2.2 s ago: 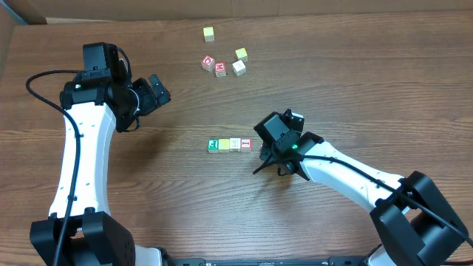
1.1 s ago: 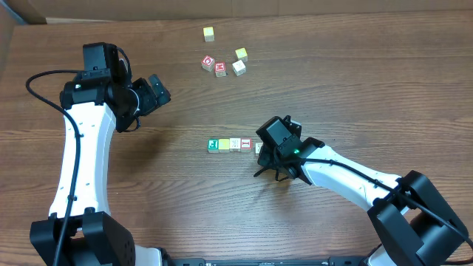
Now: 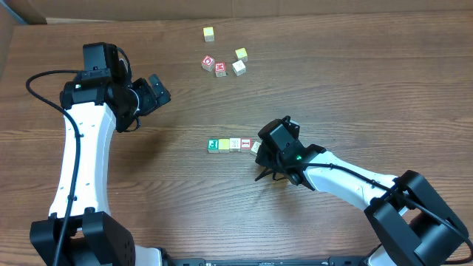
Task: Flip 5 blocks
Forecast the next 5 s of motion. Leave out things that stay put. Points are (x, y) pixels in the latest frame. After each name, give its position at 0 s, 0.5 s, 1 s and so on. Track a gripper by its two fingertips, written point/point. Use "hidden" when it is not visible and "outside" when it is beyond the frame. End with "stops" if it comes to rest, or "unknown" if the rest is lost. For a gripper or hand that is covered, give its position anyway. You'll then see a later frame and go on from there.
robot's right gripper: (263, 155)/(263, 155) (257, 168)/(257, 168) (253, 167)/(253, 167) (253, 162)/(254, 162) (252, 159)/(254, 160) (251, 158)/(253, 158) (253, 161)/(253, 161) (256, 159)/(256, 159) (255, 160)/(255, 160) (274, 145)/(274, 145) (278, 147)/(278, 147)

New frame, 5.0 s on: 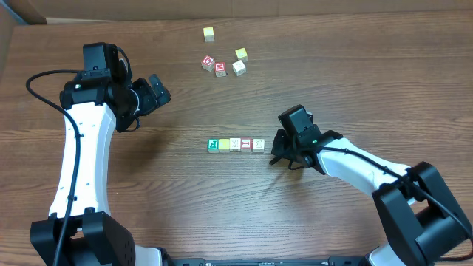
robot's left gripper: (136, 115)/(166, 94) (136, 115)/(166, 94) (136, 115)/(166, 94) (136, 115)/(166, 94) (136, 115)/(166, 94) (136, 115)/(166, 94) (136, 115)/(166, 94) (136, 115)/(166, 94) (137, 112)/(165, 94) (159, 144)/(159, 144) (186, 141)/(186, 141)
robot's right gripper: (278, 147)/(278, 147) (271, 147)/(271, 147) (264, 149)/(264, 149) (263, 147)/(263, 147) (264, 148)/(264, 148) (259, 148)/(259, 148) (259, 143)/(259, 143) (276, 116)/(286, 119) (264, 114)/(298, 122) (281, 121)/(281, 121) (272, 137)/(272, 137)

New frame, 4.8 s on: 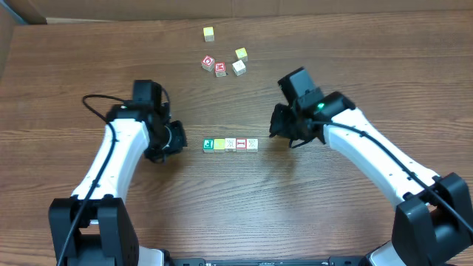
robot's left gripper: (178, 147)/(178, 147) (192, 142)/(192, 142) (192, 150)/(192, 150) (192, 151)/(192, 151) (192, 151)/(192, 151) (190, 149)/(190, 149) (193, 146)/(193, 146) (196, 146)/(196, 146) (198, 145)/(198, 145) stops
robot's right gripper: (274, 130)/(274, 130) (273, 136)/(273, 136) (273, 133)/(273, 133) (274, 143)/(274, 143) (274, 146)/(274, 146) (270, 152)/(270, 152) (262, 151)/(262, 151) (261, 147)/(261, 147) (260, 146)/(260, 146) (260, 146)/(260, 146) (256, 148)/(256, 148)

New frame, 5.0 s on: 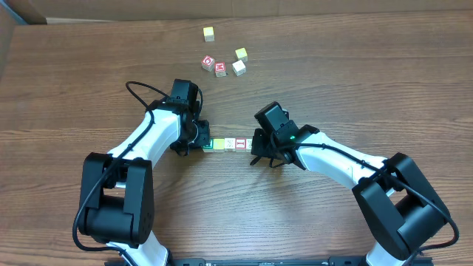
green letter block: (208, 145) (208, 141) (208, 138) (208, 138) (208, 138) (205, 135) (203, 133) (204, 131) (205, 129) stops
yellow block: (219, 145) (218, 142) (219, 139) (219, 139) (218, 139) (214, 139) (212, 137) stops
white picture block: (230, 145) (229, 142) (230, 140) (230, 140) (229, 141) (223, 142) (220, 143) (220, 143) (217, 145) (214, 147) (214, 147)
red letter I block: (240, 145) (240, 143) (240, 142) (240, 143) (239, 144) (233, 147) (229, 149) (227, 151) (223, 153) (219, 157) (217, 157)
white block with blue side: (251, 146) (251, 143) (251, 143) (251, 144) (249, 146) (243, 151) (238, 155) (235, 157) hidden hidden hidden
robot's left gripper: (200, 143)/(200, 143) (200, 138)/(200, 138) (200, 134)/(200, 134) (200, 135)/(200, 135) (199, 134)/(200, 134) (195, 130)/(195, 130) (195, 125)/(195, 125) (196, 123)/(196, 123) (197, 122)/(197, 122) (199, 121)/(199, 121) (201, 120)/(201, 120)
robot's right gripper: (256, 148)/(256, 148) (255, 146)/(255, 146) (255, 146)/(255, 146) (255, 148)/(255, 148) (254, 150)/(254, 150) (245, 159)/(245, 159) (239, 164)/(239, 164) (238, 164)/(238, 164) (231, 171)/(231, 171) (224, 177)/(224, 177) (220, 177)/(220, 177)

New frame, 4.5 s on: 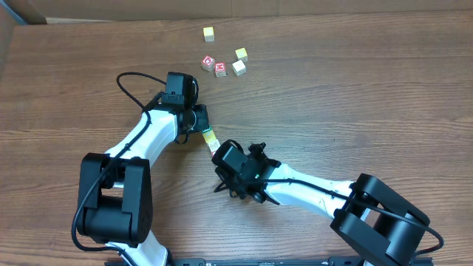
robot's left gripper: (199, 121)/(199, 121) (201, 120)/(201, 120) (204, 120)/(204, 120) (203, 120)/(204, 120) (204, 118)/(204, 118) (204, 118)/(204, 118) (204, 118)/(204, 118) (204, 118)/(204, 118) (204, 117)/(204, 117) (204, 117)/(204, 117) (204, 112)/(204, 112)
robot's right gripper: (224, 177)/(224, 177) (220, 177)/(220, 177) (216, 180)/(216, 181) (216, 180)/(217, 181) (214, 182)/(214, 183) (213, 184)/(213, 184) (220, 185)/(220, 185) (216, 182)/(216, 182) (212, 180)/(212, 180) (209, 178)/(209, 178) (201, 183)/(201, 183)

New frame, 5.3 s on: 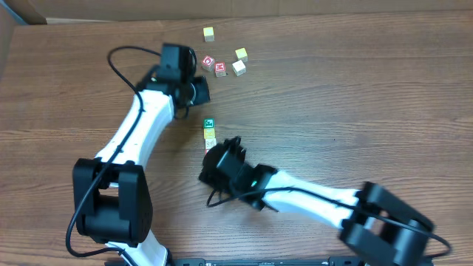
robot's left gripper: (197, 91)/(199, 90) (139, 98)/(168, 82) (133, 101)/(165, 87) stops
robot's right gripper: (206, 175)/(206, 175) (276, 133)/(295, 138) (305, 120)/(337, 125) (305, 120)/(338, 124) (305, 120)/(338, 124) (305, 120)/(338, 124) (305, 120)/(338, 124) (314, 99)/(350, 102) (340, 100)/(381, 99) (372, 144)/(417, 136) (371, 169)/(414, 159)

